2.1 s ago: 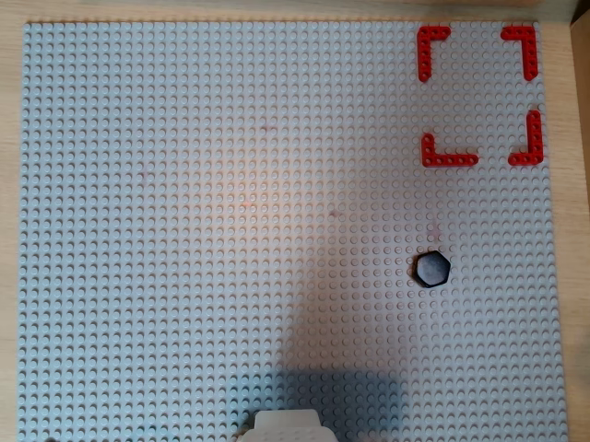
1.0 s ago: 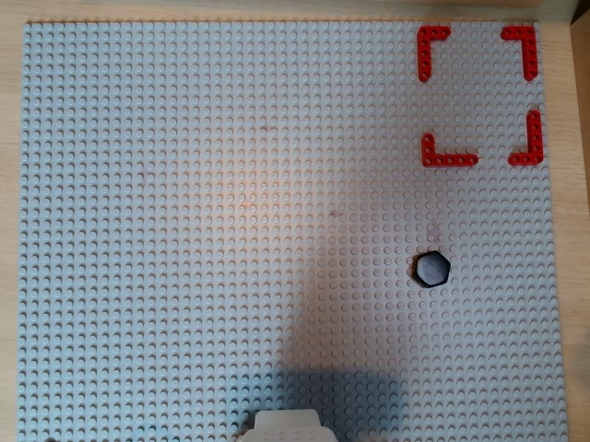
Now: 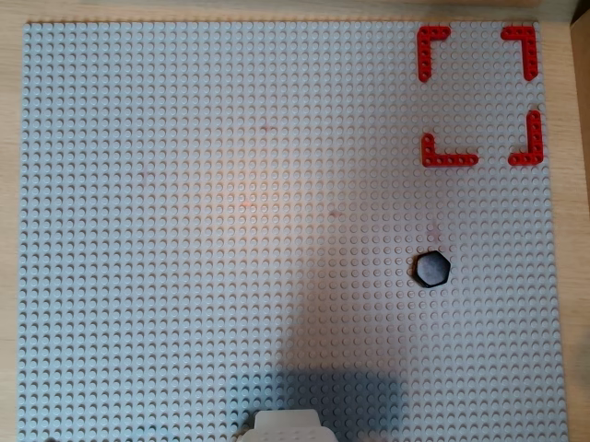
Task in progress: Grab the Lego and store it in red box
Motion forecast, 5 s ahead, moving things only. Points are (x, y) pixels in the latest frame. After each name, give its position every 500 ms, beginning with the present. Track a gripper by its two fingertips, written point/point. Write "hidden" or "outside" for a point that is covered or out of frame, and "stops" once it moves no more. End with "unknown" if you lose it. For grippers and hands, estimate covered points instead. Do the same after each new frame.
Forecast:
white robot gripper: outside outside (259, 398)/(339, 390) (317, 357)/(387, 359) (375, 316)/(435, 328) (433, 274)/(482, 296) (409, 275)/(457, 295) (399, 277)/(445, 296) (398, 280)/(442, 299) (415, 274)/(459, 293) (407, 263)/(452, 280)

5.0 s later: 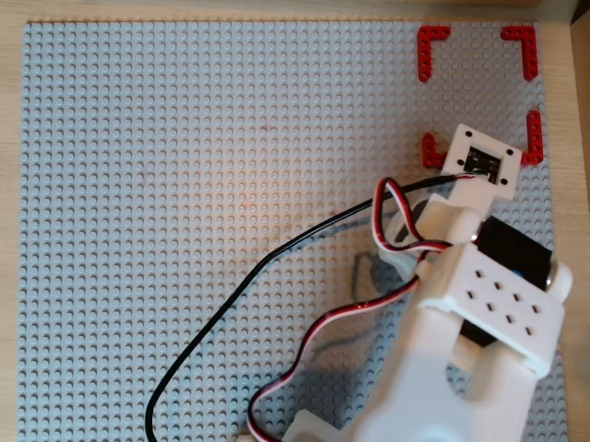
black hexagonal Lego piece: hidden hidden hidden hidden (477, 199) (484, 136) hidden hidden hidden hidden (459, 113)
white robot gripper: (407, 263)/(452, 280) (410, 263)/(450, 278) (416, 262)/(454, 276) (433, 254)/(473, 268) (454, 193)/(498, 209) (461, 130)/(505, 146) (452, 105)/(492, 119) (446, 102)/(489, 118) (468, 76)/(531, 99) outside outside

